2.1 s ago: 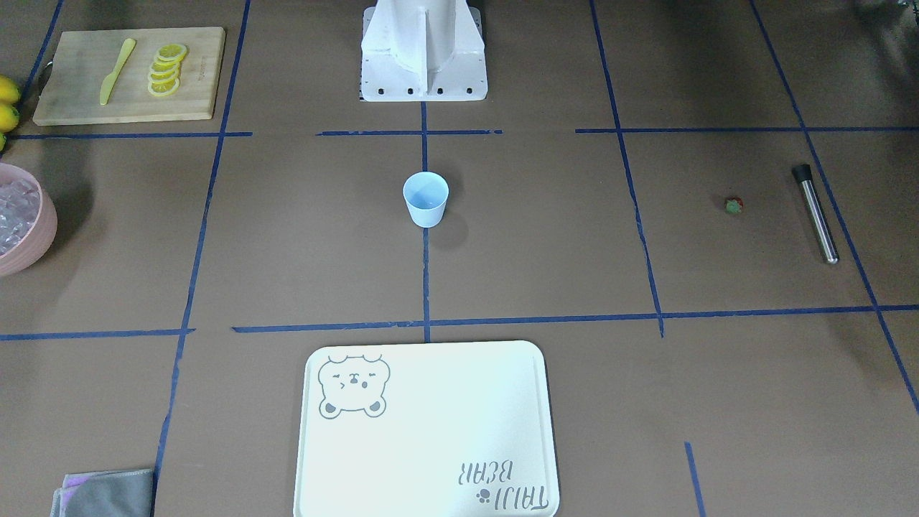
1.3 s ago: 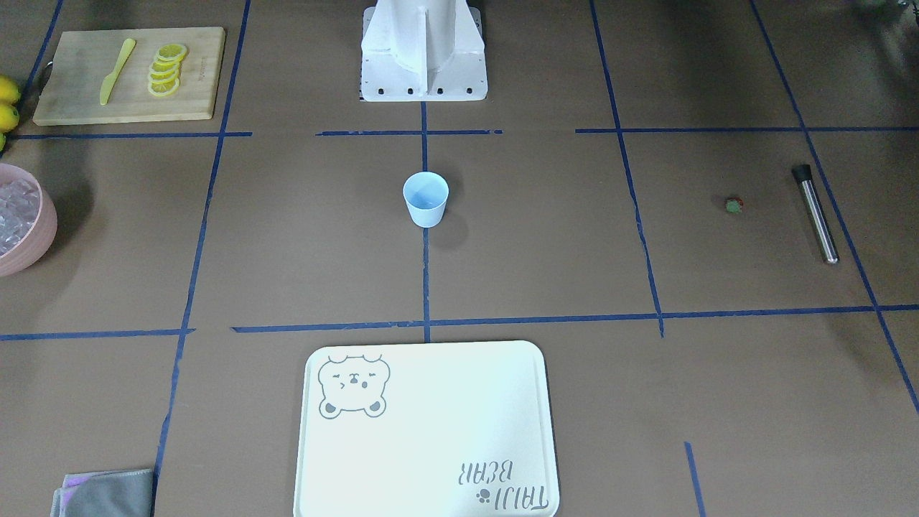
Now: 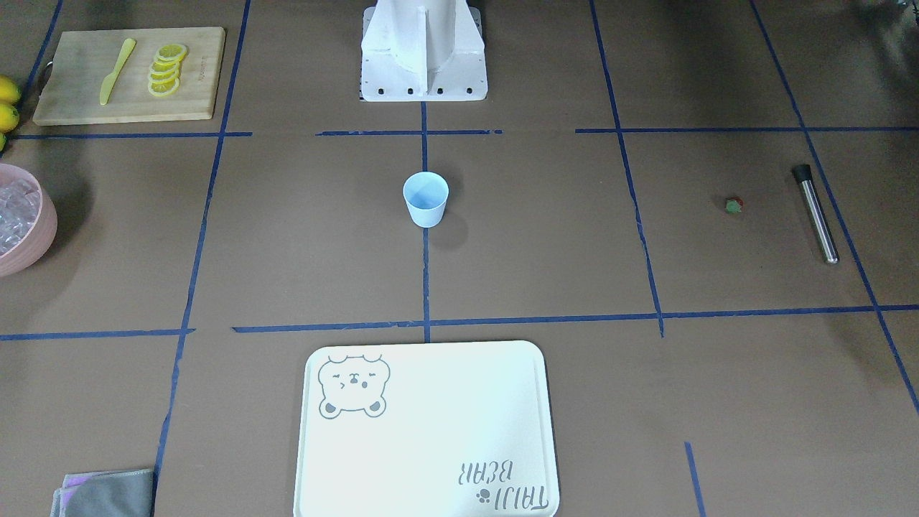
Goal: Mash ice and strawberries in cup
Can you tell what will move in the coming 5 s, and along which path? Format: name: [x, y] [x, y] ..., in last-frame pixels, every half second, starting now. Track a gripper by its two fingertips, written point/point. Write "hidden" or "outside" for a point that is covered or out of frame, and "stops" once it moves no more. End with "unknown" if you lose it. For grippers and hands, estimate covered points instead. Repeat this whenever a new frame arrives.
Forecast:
clear ice cube: hidden hidden [10, 209] [152, 196] [294, 183] [374, 179] [402, 185] [421, 188] hidden hidden hidden
robot's right gripper: outside outside [12, 206]/outside [166, 198]/[149, 200] [316, 173]/[301, 175] [412, 177]/[398, 177] [428, 183]/[415, 183] [436, 180]/[408, 181] [440, 184]/[388, 184] [361, 197]/[305, 202] [203, 195]/[140, 209]

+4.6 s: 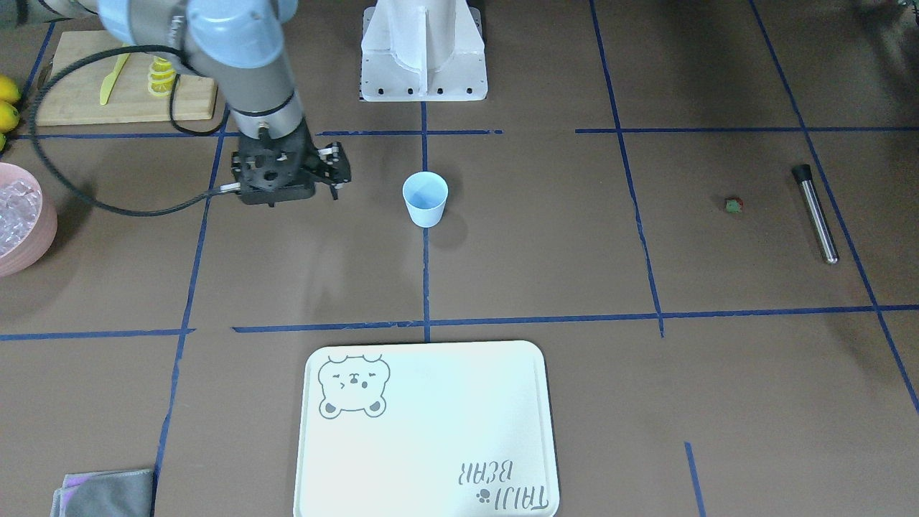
robot's right gripper: [335, 196]/[277, 203] [168, 193]/[103, 210] [46, 174]/outside [13, 189]/outside outside outside [6, 211]/outside [6, 212]/outside outside outside [19, 199]/outside

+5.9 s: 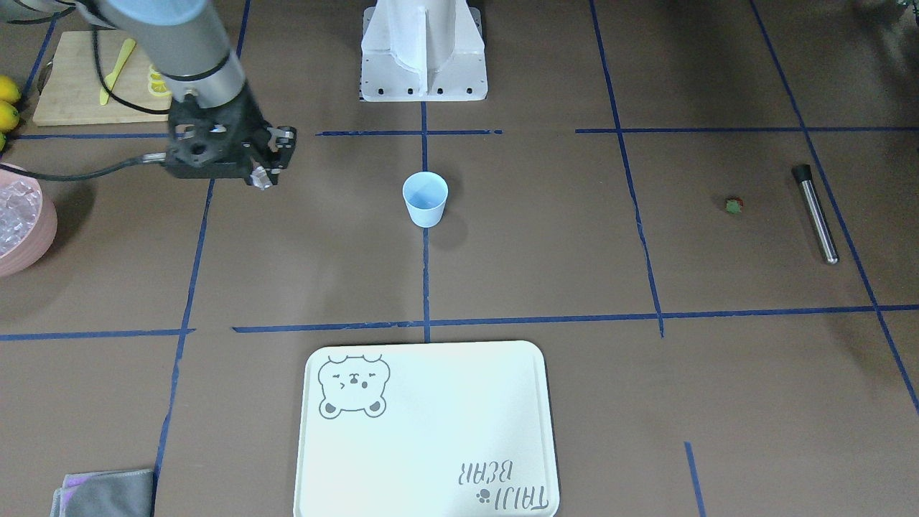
clear ice cube: [260, 177] [382, 169] [412, 178] [426, 189] [424, 197] stops
robot's right gripper: [277, 181]/[256, 181] [397, 172]/[378, 171] [437, 178]/[420, 177] [435, 189]/[418, 188] [444, 189]/[403, 185] [412, 201]/[356, 199] [254, 218]/[190, 227] [65, 213]/outside outside outside outside

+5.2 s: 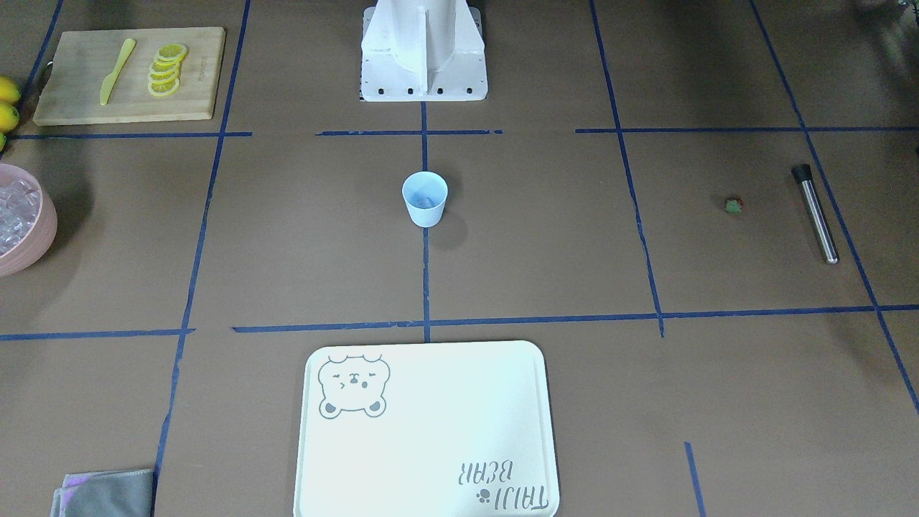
clear ice cube: hidden hidden hidden hidden hidden [63, 221] [221, 210] [377, 198] [413, 190] [427, 190] [429, 196]
robot's right gripper: outside outside outside outside outside [69, 215]/[54, 219] [237, 211]/[223, 213] [384, 195]/[371, 195] [433, 184]/[421, 184] [431, 186]/[418, 185] [448, 179]/[405, 176]

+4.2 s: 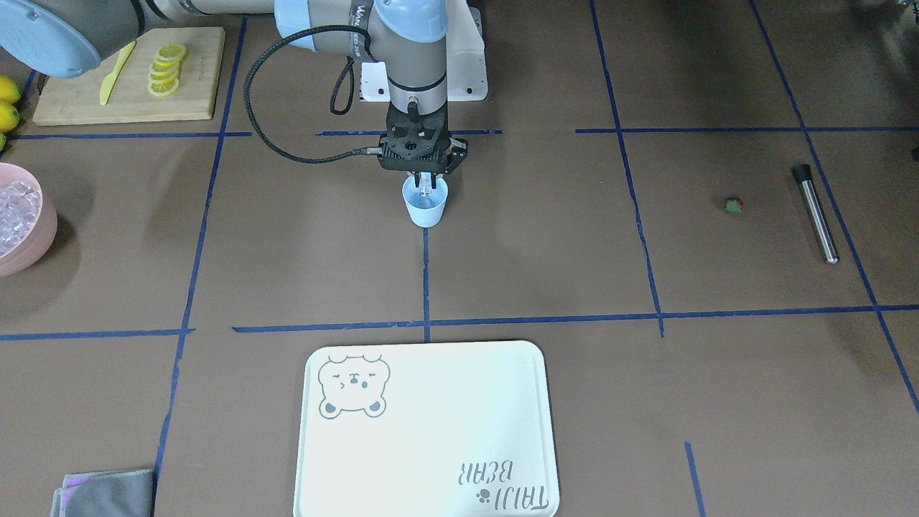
robot's left gripper: outside/[910, 159] outside/[910, 159] outside/[910, 160] outside/[910, 160] outside/[911, 160] outside/[913, 163] outside/[917, 169] outside outside outside outside/[866, 196]
robot's right gripper: [432, 185]/[420, 184] [436, 184]/[414, 183] [452, 177]/[402, 174] [452, 180]/[401, 177] [400, 220]/[344, 218] [234, 266]/[168, 274] [8, 253]/outside outside outside outside outside

